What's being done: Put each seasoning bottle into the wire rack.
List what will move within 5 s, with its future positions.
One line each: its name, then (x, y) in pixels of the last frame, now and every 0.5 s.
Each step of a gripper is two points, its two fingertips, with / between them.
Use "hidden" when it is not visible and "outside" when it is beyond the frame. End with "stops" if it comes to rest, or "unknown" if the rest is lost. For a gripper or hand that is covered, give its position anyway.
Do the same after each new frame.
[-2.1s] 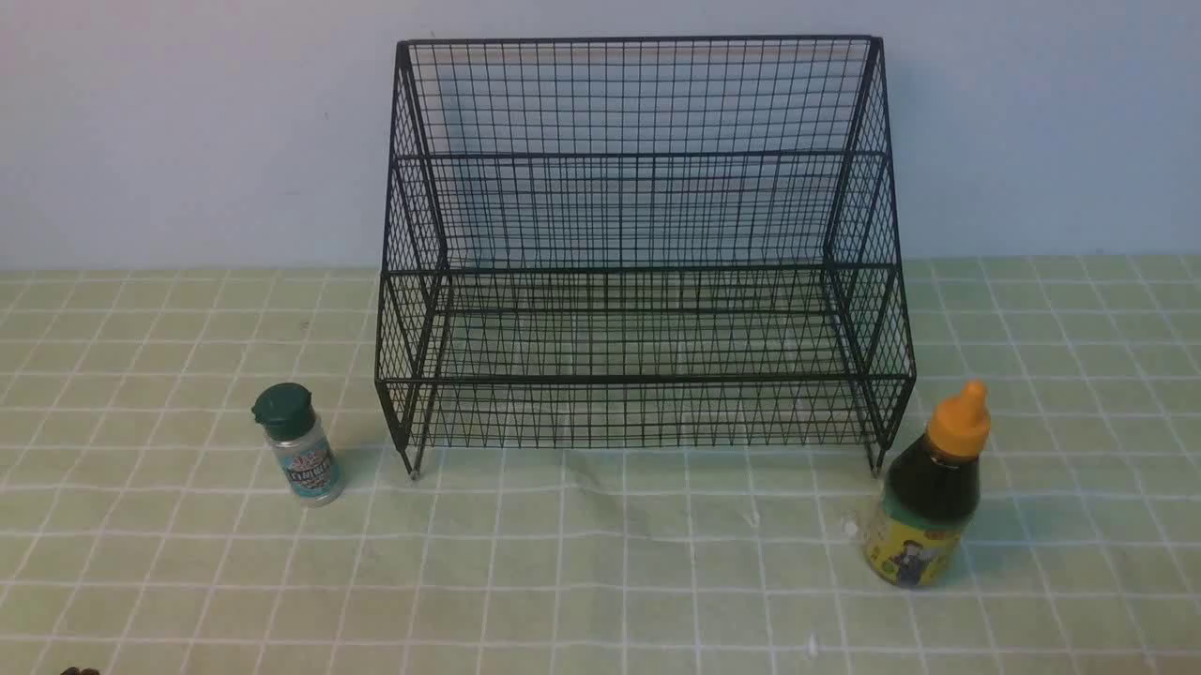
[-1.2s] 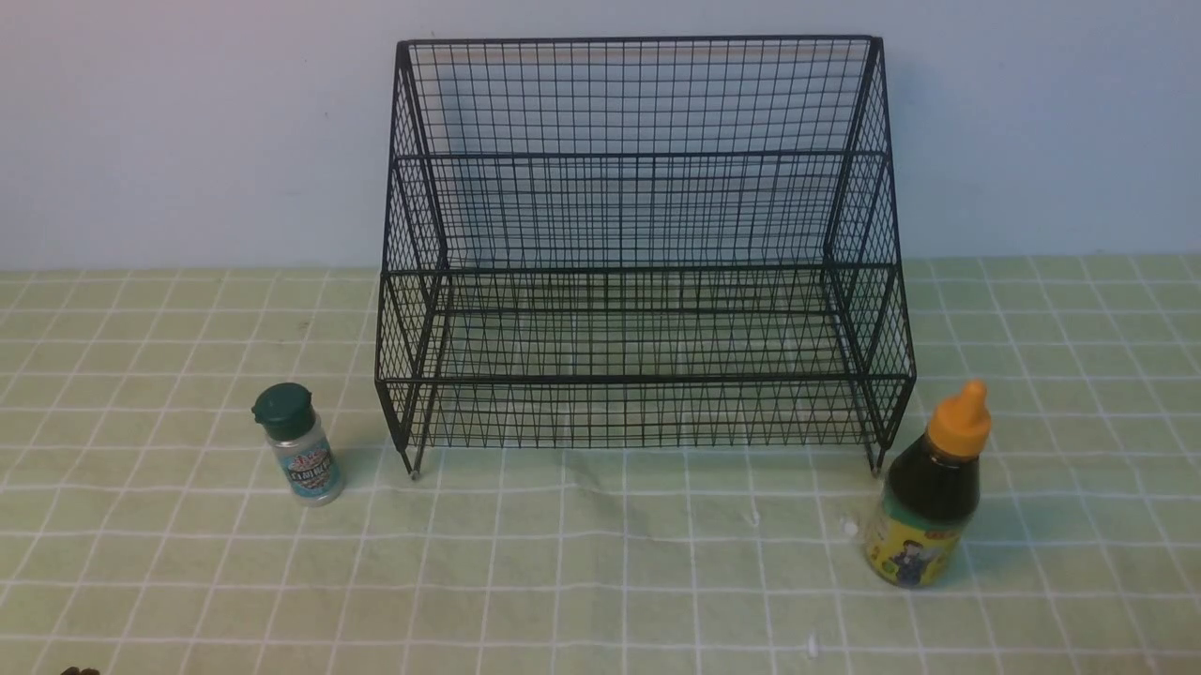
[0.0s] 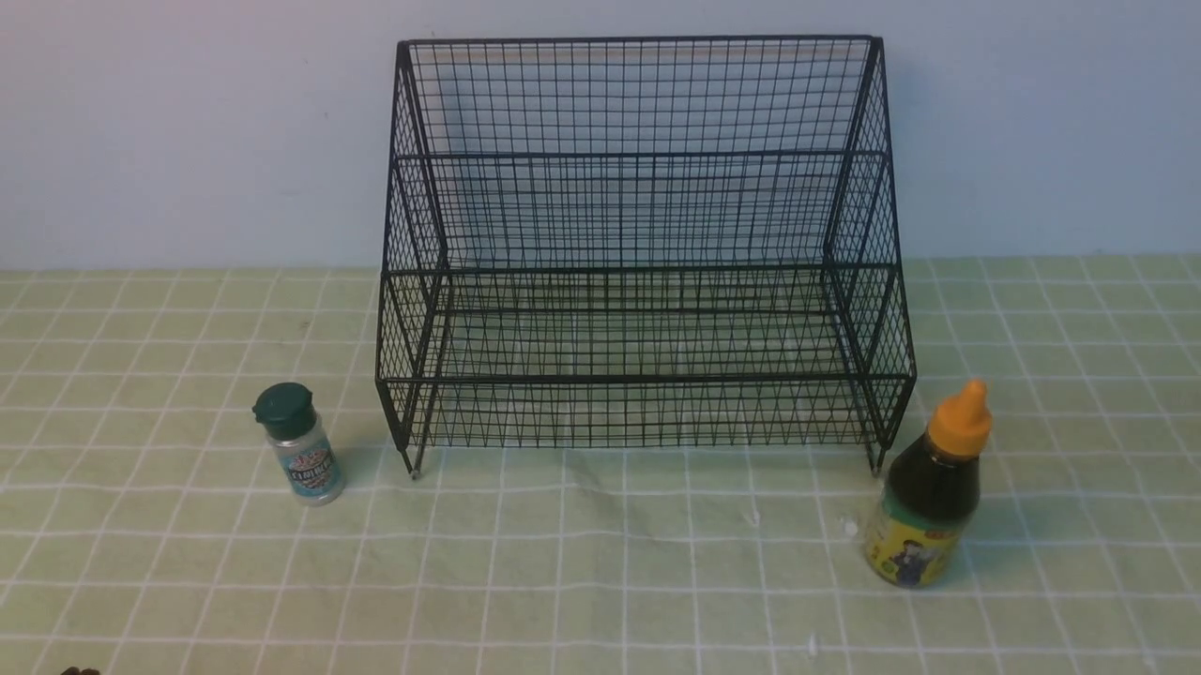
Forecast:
dark sauce bottle with orange cap: (927, 493) (927, 493) (927, 493) (938, 488) (929, 406) (871, 257) (835, 256) (831, 294) (813, 334) stops
robot's right gripper: outside outside (963, 382)/(1029, 369) (914, 446)/(987, 429) (918, 296)/(968, 287) (868, 210)/(915, 200) (812, 183)/(855, 173) (827, 266)/(867, 254) (814, 296)/(869, 281) outside outside

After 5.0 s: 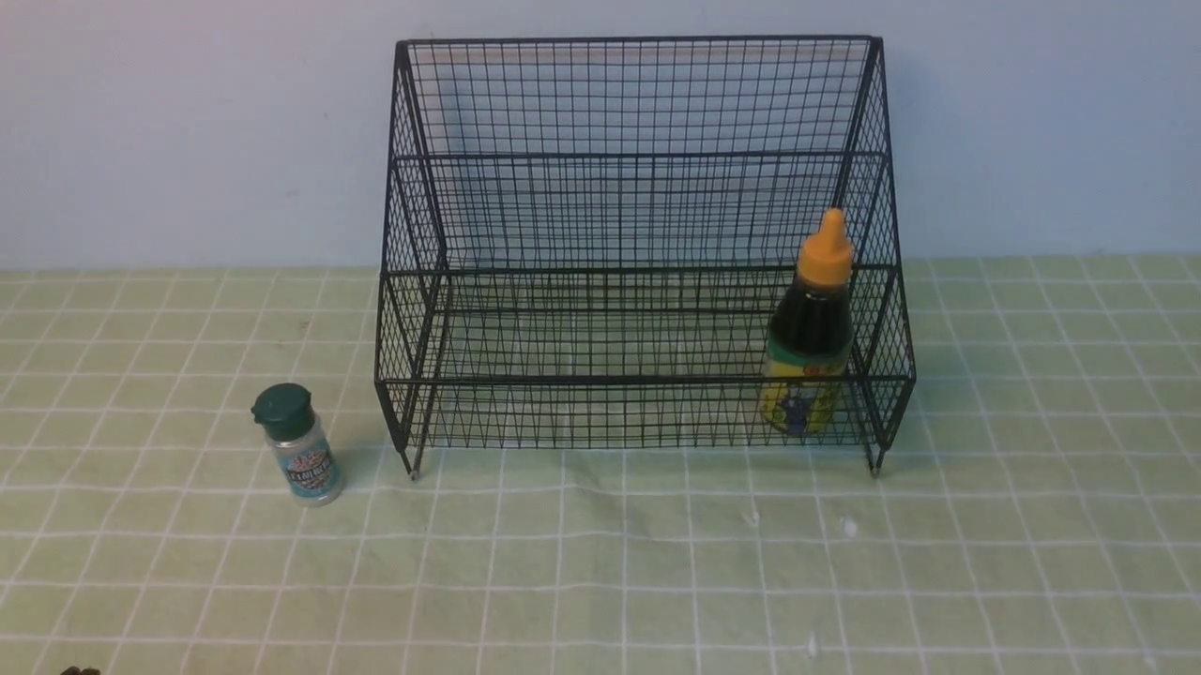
robot's left gripper: outside outside outside outside outside outside (96, 657)/(96, 657) outside (198, 429)/(198, 429) (263, 404)/(264, 404) (252, 380)/(333, 394)

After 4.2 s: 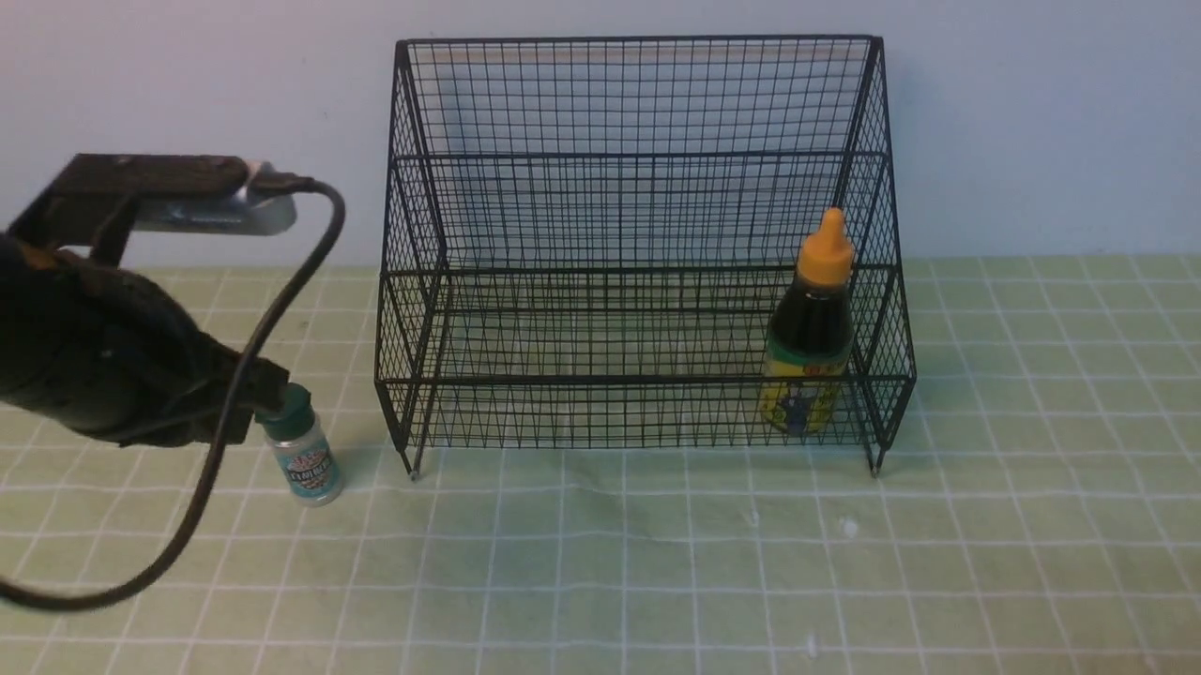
small shaker with green cap: (298, 444) (294, 447) (290, 449) (285, 452) (355, 402) (424, 352) (467, 354) stops
robot's left gripper: (245, 423)/(245, 423) (254, 386)/(281, 390) (260, 408)/(343, 422) (263, 429)/(307, 437) (251, 208)/(305, 221) (425, 262)/(471, 276) (452, 331)/(492, 345) (438, 297)/(496, 317) (255, 95)/(258, 96) outside outside

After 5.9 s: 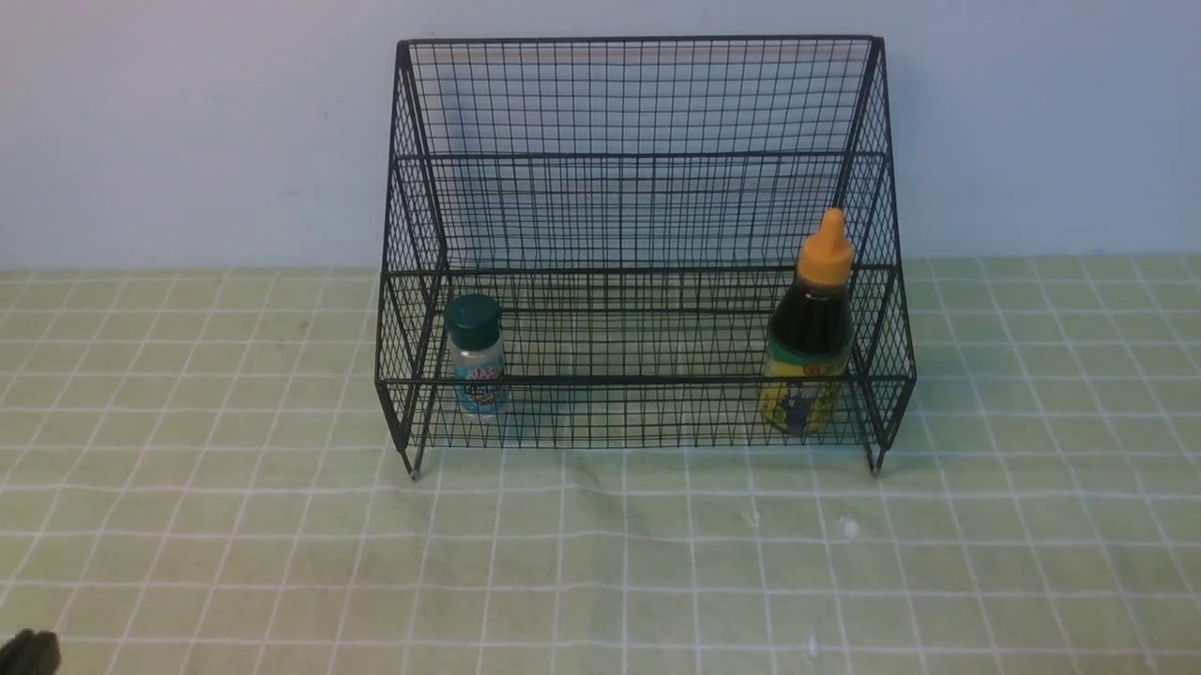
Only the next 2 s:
robot's left gripper: (32, 647)/(32, 647) outside stops

